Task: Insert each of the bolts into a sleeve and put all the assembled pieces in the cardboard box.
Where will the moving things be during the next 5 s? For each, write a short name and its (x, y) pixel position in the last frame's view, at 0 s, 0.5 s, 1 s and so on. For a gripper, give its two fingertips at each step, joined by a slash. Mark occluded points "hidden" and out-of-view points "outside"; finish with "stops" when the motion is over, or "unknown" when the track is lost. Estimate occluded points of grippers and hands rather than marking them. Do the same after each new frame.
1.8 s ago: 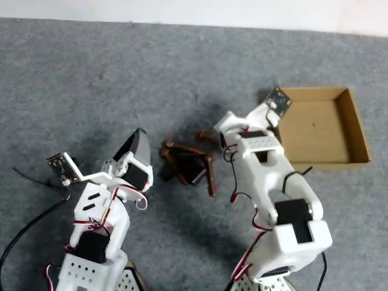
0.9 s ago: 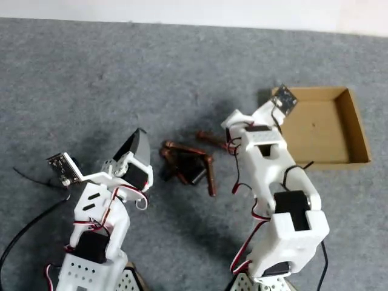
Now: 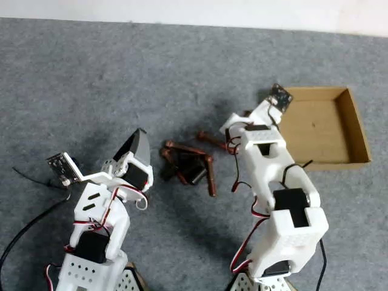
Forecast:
copper bolt in black sleeve: (239, 132) (238, 130) (237, 129) (236, 128) (235, 127) (249, 126) (260, 116) hidden hidden hidden (307, 153)
cardboard box: (320, 128) (320, 128) (320, 128) (320, 128) (320, 128) (320, 128) (320, 128) (319, 130) (318, 132) (318, 135) (318, 136)
right gripper: (233, 130)/(244, 136) (232, 130)/(244, 135) (231, 129)/(243, 133) (230, 128)/(242, 132) (229, 127)/(241, 130) (243, 125)/(255, 129) (254, 116)/(266, 121) (270, 121)/(280, 127) (289, 139)/(298, 147) (292, 140)/(304, 150) (280, 142)/(296, 153)

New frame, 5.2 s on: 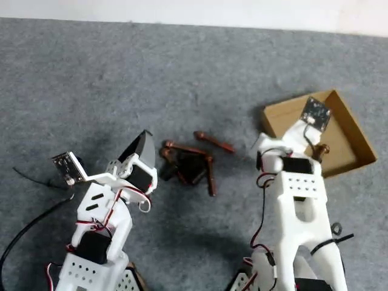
copper bolt in black sleeve: (307, 153) (309, 153) hidden (287, 159) (287, 152) hidden hidden hidden hidden hidden hidden
cardboard box: (318, 136) (318, 136) (318, 135) (312, 135) (311, 129) (311, 124) (309, 122) (306, 115) stops
right gripper: (274, 147)/(291, 156) (276, 152)/(293, 155) (278, 146)/(288, 148) (273, 132)/(279, 134) (271, 117)/(277, 119) (270, 113)/(276, 114) (266, 115)/(272, 114) (263, 113)/(268, 111) (263, 113)/(268, 111) (260, 113)/(269, 110) (257, 113)/(270, 108)

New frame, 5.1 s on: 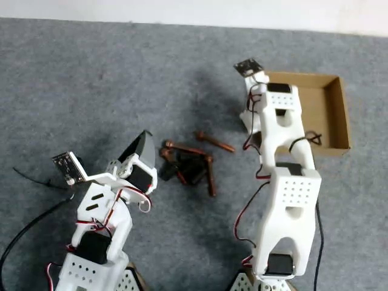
left gripper: (145, 130)/(150, 134) (137, 129)/(143, 132) (129, 128)/(135, 130) stops
right gripper: (256, 113)/(270, 108) (251, 97)/(266, 93) (246, 81)/(262, 78) (238, 90)/(255, 87) (227, 124)/(246, 119) (213, 164)/(229, 159) (199, 170)/(214, 164) (196, 173)/(210, 166) (195, 173)/(209, 167) (204, 172)/(219, 166) (207, 169)/(222, 163)

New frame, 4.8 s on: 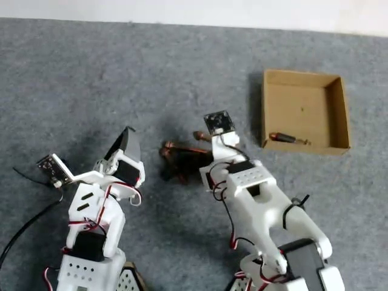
right gripper: (210, 171)/(225, 166) (202, 165)/(216, 159) (201, 167)/(215, 162) (207, 162)/(221, 158) (207, 160)/(221, 156) (202, 160)/(217, 155) (201, 161)/(216, 156) (201, 165)/(215, 159) (201, 164)/(215, 159) stops

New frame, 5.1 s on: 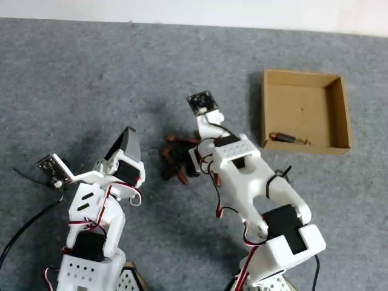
black sleeve: hidden hidden hidden hidden hidden hidden (219, 157) (221, 153) (223, 152) (223, 151) (225, 145)
right gripper: (201, 161)/(215, 156) (202, 163)/(215, 158) (202, 164)/(214, 159) (202, 163)/(214, 159) (207, 162)/(218, 158) (211, 161)/(222, 157) (214, 159)/(226, 155) (216, 156)/(228, 152) (217, 154)/(230, 151) (217, 153)/(230, 150) (218, 148)/(231, 144)

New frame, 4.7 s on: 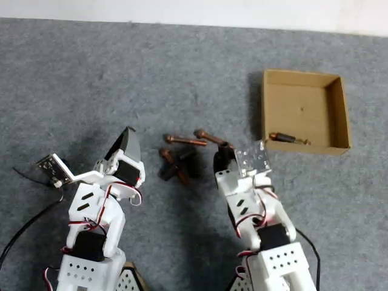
black sleeve: (224, 150) (225, 143) (227, 137) stops
left gripper: (127, 127)/(133, 130) (127, 127)/(133, 130) (127, 127)/(133, 130) (127, 127)/(133, 130) (132, 128)/(138, 131) (149, 142)/(155, 143) (152, 154)/(158, 154) (142, 152)/(149, 152) (132, 145)/(139, 146) (134, 145)/(143, 147) (145, 152)/(155, 156)
right gripper: (218, 152)/(230, 149) (219, 145)/(232, 142) (220, 139)/(233, 136) stops

